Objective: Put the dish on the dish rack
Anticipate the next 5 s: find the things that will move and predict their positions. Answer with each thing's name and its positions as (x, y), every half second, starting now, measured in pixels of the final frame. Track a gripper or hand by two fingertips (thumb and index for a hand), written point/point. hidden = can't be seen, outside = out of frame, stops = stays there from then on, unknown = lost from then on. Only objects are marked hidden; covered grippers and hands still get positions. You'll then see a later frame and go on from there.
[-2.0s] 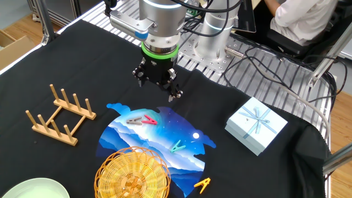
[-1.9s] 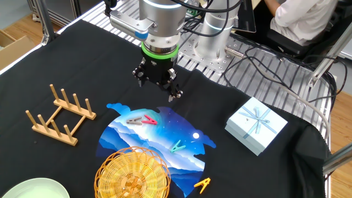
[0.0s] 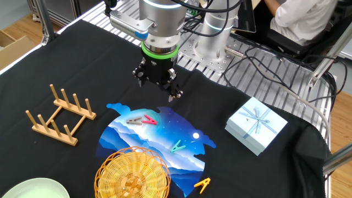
human hand: outside outside outside outside outside outside outside outside outside (278, 2)/(274, 3) (268, 15)/(265, 19)
gripper: (170, 99)/(143, 85) (170, 99)/(144, 85) (165, 98)/(149, 90) (159, 96)/(156, 94) stops

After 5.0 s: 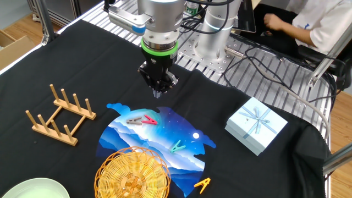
gripper: (158, 95)/(158, 95) (158, 97)/(158, 97) (155, 102)/(155, 102) (153, 111)/(153, 111) (151, 119)/(151, 119) (146, 124)/(146, 124) (139, 129)/(139, 129) (132, 135)/(132, 135) (124, 139)/(124, 139) stops

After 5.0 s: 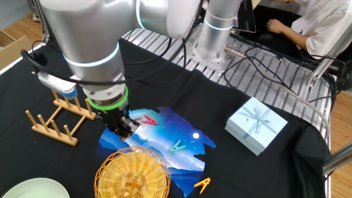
human hand: (270, 20)/(267, 24) (270, 20)/(267, 24) (270, 20)/(267, 24) (270, 20)/(267, 24) (271, 21)/(268, 25) (260, 32)/(254, 35) outside outside outside outside outside
gripper: (125, 139)/(125, 139) (124, 140)/(124, 140) (125, 138)/(125, 138) (126, 141)/(122, 139) (121, 146)/(116, 143) (118, 151)/(110, 146) (116, 156)/(107, 151) (115, 159)/(106, 155) (115, 161)/(106, 157) (116, 163)/(109, 159) (119, 165)/(115, 163)

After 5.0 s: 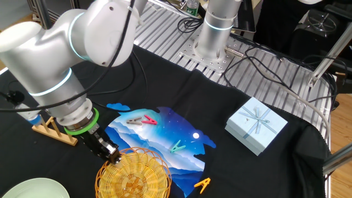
yellow wicker dish: (133, 179) (133, 179) (134, 179) (135, 179) (134, 177) (133, 175) (132, 171) (130, 164) (129, 158) (127, 151) (121, 149)
gripper: (119, 165)/(115, 163) (122, 169)/(115, 164) (121, 168)/(117, 166) (119, 167)/(118, 166) (119, 163)/(118, 162) (117, 159)/(116, 158) (116, 153)/(115, 152) (114, 144)/(113, 143) (113, 132)/(111, 131) (110, 127)/(109, 126) (100, 126)/(99, 125)

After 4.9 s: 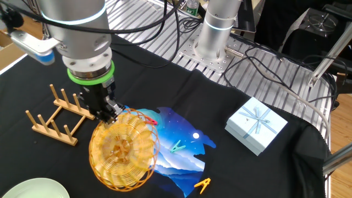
yellow wicker dish: (124, 150) (109, 148) (96, 146) (93, 146) (92, 147) (88, 149) (87, 147) (81, 139) (70, 123) (66, 113) (61, 103)
gripper: (108, 125)/(107, 125) (92, 124)/(91, 123) (77, 123)/(76, 122) (75, 123)/(73, 122) (76, 122)/(74, 121) (74, 123)/(73, 122) (75, 122)/(73, 121) (68, 112)/(66, 111) (56, 99)/(54, 98) (51, 87)/(49, 86) (46, 77)/(44, 76)

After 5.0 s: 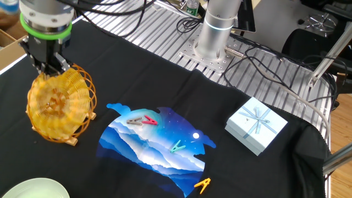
yellow wicker dish: (61, 103) (59, 98) (56, 93) (53, 91) (50, 91) (48, 90) (50, 91) (54, 95) (58, 100) stops
gripper: (45, 75)/(44, 74) (42, 71)/(41, 70) (41, 65)/(40, 64) (38, 63)/(36, 62) (36, 62)/(35, 61) (35, 62)/(34, 61) (37, 64)/(36, 62) (40, 70)/(39, 69) (48, 74)/(46, 72) stops

